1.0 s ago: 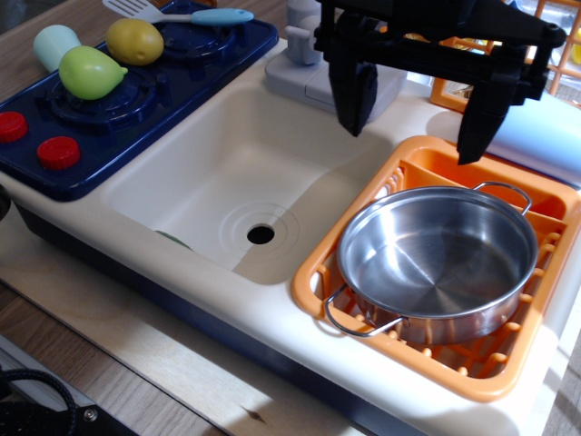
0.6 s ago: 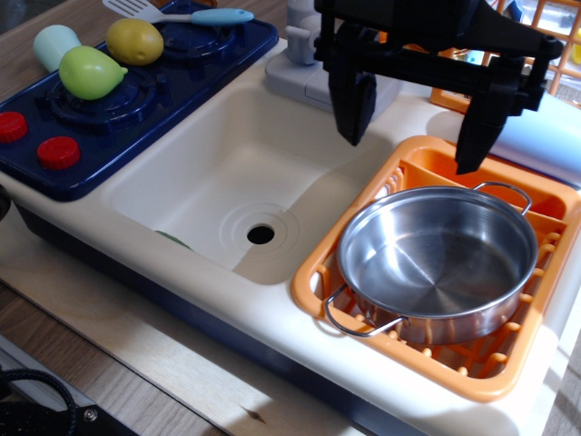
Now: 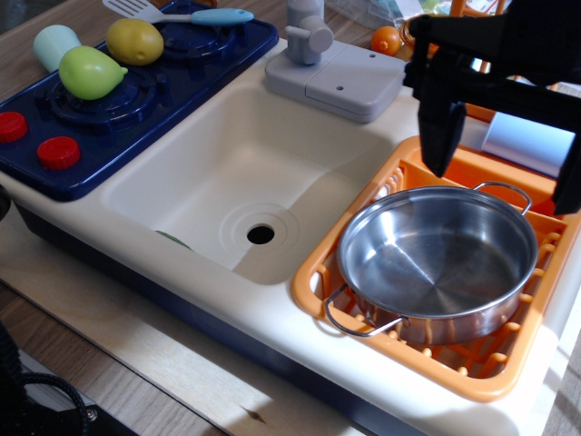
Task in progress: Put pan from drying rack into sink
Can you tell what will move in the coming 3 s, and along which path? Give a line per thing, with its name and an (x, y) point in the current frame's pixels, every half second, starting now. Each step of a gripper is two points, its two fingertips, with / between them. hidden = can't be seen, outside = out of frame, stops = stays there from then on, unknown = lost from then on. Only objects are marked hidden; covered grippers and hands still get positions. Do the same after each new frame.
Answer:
steel pan with two handles: (436, 263) (436, 263) (436, 263) (424, 248) (397, 171) (273, 138) (241, 176)
black robot gripper: (439, 176)/(561, 214) (460, 254)/(578, 295) (450, 296)/(554, 328) (474, 294)/(519, 310) (467, 209)/(491, 219) (334, 165)/(351, 174) (290, 203)/(306, 213)

